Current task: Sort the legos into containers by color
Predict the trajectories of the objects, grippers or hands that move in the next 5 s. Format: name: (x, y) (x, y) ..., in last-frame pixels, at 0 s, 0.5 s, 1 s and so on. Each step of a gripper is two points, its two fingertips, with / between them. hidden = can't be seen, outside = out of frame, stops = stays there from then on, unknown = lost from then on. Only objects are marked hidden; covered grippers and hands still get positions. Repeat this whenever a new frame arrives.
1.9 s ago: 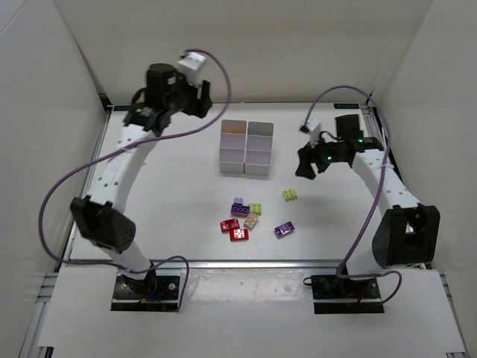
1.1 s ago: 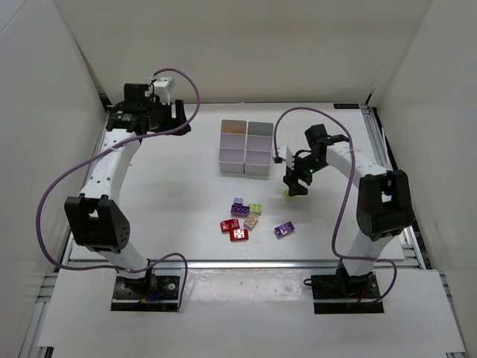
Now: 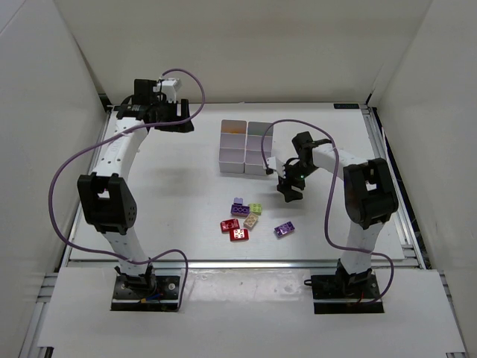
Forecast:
lime green lego brick: hidden hidden (287, 188) (267, 139) (261, 142) (259, 142) (260, 147) hidden hidden hidden hidden
robot's left gripper: (176, 127)/(193, 128) (177, 126)/(194, 128) (177, 126)/(194, 128) (177, 126)/(194, 128) (177, 124)/(194, 126) (177, 124)/(194, 126) (180, 125)/(196, 127) (234, 171)/(243, 182) (250, 199)/(260, 216) (250, 193)/(256, 210) (256, 200)/(261, 216)
robot's right gripper: (286, 201)/(285, 186) (288, 200)/(288, 189) (286, 191)/(286, 185) (266, 140)/(269, 133) (258, 146)/(261, 140) (258, 146)/(262, 138) (258, 145)/(262, 135) (303, 125)/(318, 121) (335, 154)/(349, 159) (332, 152)/(345, 157) (331, 154)/(344, 159)

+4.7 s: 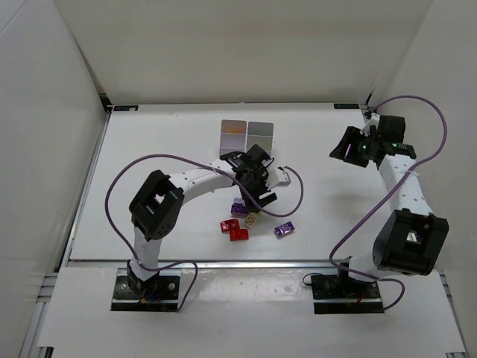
lime green lego brick: (255, 209) hidden hidden hidden hidden hidden hidden hidden hidden (252, 148) (252, 148)
robot's left gripper: (253, 195)/(259, 212) (256, 200)/(262, 215) (253, 202)/(255, 210) (261, 178)/(265, 185) (259, 124)/(266, 129) (262, 131)/(268, 136) (259, 133)/(265, 140) (255, 134)/(265, 144) (197, 91)/(214, 94) (165, 119)/(184, 119) (159, 122)/(179, 123)
robot's right gripper: (331, 154)/(344, 159) (331, 154)/(344, 159) (331, 154)/(343, 158) (329, 154)/(341, 158) (328, 153)/(340, 157) (328, 152)/(340, 156) (327, 153)/(339, 157) (326, 153)/(338, 157) (274, 194)/(279, 180) (293, 233)/(287, 216) (286, 236)/(281, 218)

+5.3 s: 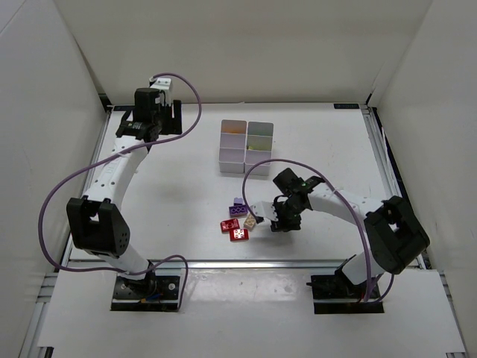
purple rectangular lego brick: (284, 229) (284, 230) (266, 175) (244, 149) (234, 140) (233, 143) hidden hidden hidden hidden hidden
robot's left gripper: (159, 123)/(179, 124) (160, 126)/(180, 127) (157, 129)/(178, 130) (153, 129)/(174, 130) (152, 128)/(173, 129) (151, 130)/(172, 130) (153, 130)/(174, 130) (204, 163)/(215, 170) (235, 193)/(241, 203) (239, 193)/(243, 206) (239, 197)/(242, 209)
robot's right gripper: (285, 231)/(281, 219) (286, 234)/(284, 226) (261, 177)/(262, 169) (241, 149)/(244, 142) (235, 143)/(237, 136) (234, 145)/(237, 137) (233, 144)/(237, 132) (277, 118)/(290, 108) (320, 148)/(334, 144) stops

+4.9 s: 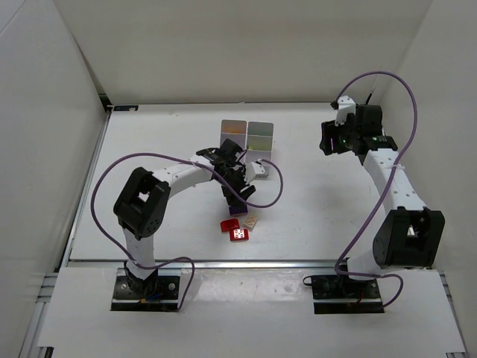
robot's left gripper: (239, 196)/(243, 208) (239, 200)/(241, 207) (237, 195)/(239, 200) (235, 127)/(239, 131) (232, 141)/(236, 144) (228, 135)/(238, 143) (228, 152)/(236, 163) (234, 199)/(241, 211) (242, 206)/(248, 217) (245, 212)/(247, 217) (246, 180)/(248, 185)

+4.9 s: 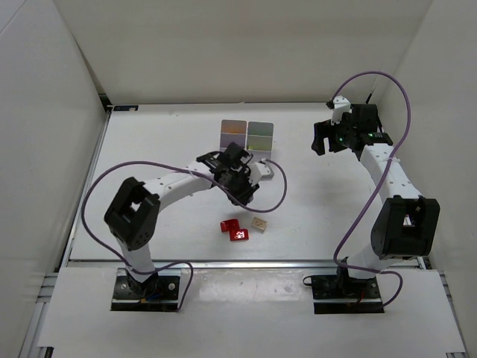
robot's left gripper: (243, 199)/(246, 204) (240, 133)/(244, 138) (236, 139)/(240, 143) (231, 136)/(238, 144) (216, 122)/(228, 127) (162, 100)/(187, 102) (149, 123)/(175, 125) (144, 128)/(170, 130) (157, 138)/(181, 142) (161, 139)/(184, 143) (166, 141)/(188, 146)
robot's right gripper: (313, 146)/(333, 140) (312, 146)/(331, 140) (311, 147)/(330, 140) (311, 146)/(330, 140) (291, 163)/(305, 150) (264, 222)/(267, 201) (255, 230)/(259, 210) (257, 224)/(257, 217) (258, 183)/(260, 176) (256, 159)/(260, 152) (254, 159)/(261, 146)

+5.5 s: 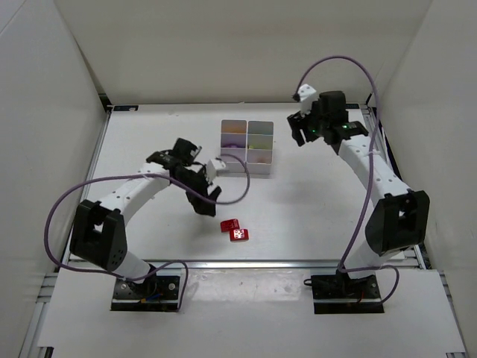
red lego brick: (230, 225) (230, 225) (230, 224) (230, 223) hidden hidden hidden hidden (236, 160) stops
robot's left gripper: (208, 199)/(215, 214) (219, 222)/(221, 242) (226, 217)/(229, 235) (226, 215)/(228, 223) (227, 149)/(232, 157) (225, 152)/(229, 159) (225, 149)/(230, 158) (224, 146)/(231, 159) (220, 139)/(229, 152) (227, 187)/(232, 204) (231, 221)/(235, 240)
robot's right gripper: (292, 136)/(307, 126) (300, 151)/(316, 143) (301, 151)/(316, 142) (302, 151)/(317, 142) (300, 150)/(315, 142) (299, 149)/(314, 141) (299, 149)/(314, 141) (298, 150)/(313, 141) (298, 150)/(313, 141) (295, 151)/(309, 142) (292, 158)/(310, 147)

